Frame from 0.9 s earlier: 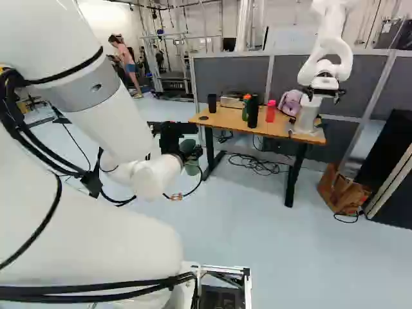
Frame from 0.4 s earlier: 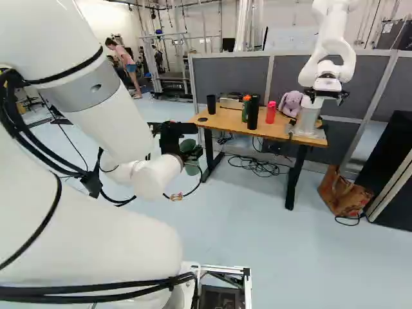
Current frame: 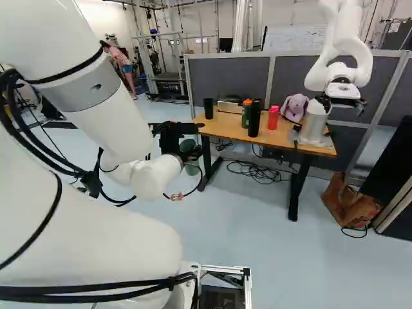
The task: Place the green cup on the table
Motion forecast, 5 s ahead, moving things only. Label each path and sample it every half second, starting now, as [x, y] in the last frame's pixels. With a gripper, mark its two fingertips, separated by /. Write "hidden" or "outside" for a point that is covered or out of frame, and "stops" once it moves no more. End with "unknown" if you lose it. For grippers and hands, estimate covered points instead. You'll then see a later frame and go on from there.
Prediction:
green cup: [190, 157] [190, 157] [190, 157] [194, 146] [198, 136] [203, 133] [208, 132] [214, 133] [218, 133] stops
black robot gripper: [180, 149]/[201, 151] [180, 149]/[201, 151] [180, 149]/[201, 151] [184, 137]/[204, 140] [190, 128]/[209, 131] [195, 124]/[214, 126] [201, 123]/[218, 126] [207, 124]/[223, 126] [210, 125]/[227, 127] [206, 125]/[233, 127] [206, 123]/[233, 126]

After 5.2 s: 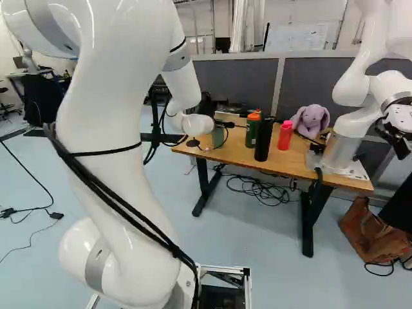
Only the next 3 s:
black robot gripper: [205, 122]/[234, 125] [205, 122]/[234, 124] [203, 124]/[233, 127] [199, 127]/[231, 130] [192, 130]/[226, 134] [182, 138]/[218, 142] [174, 144]/[212, 149]

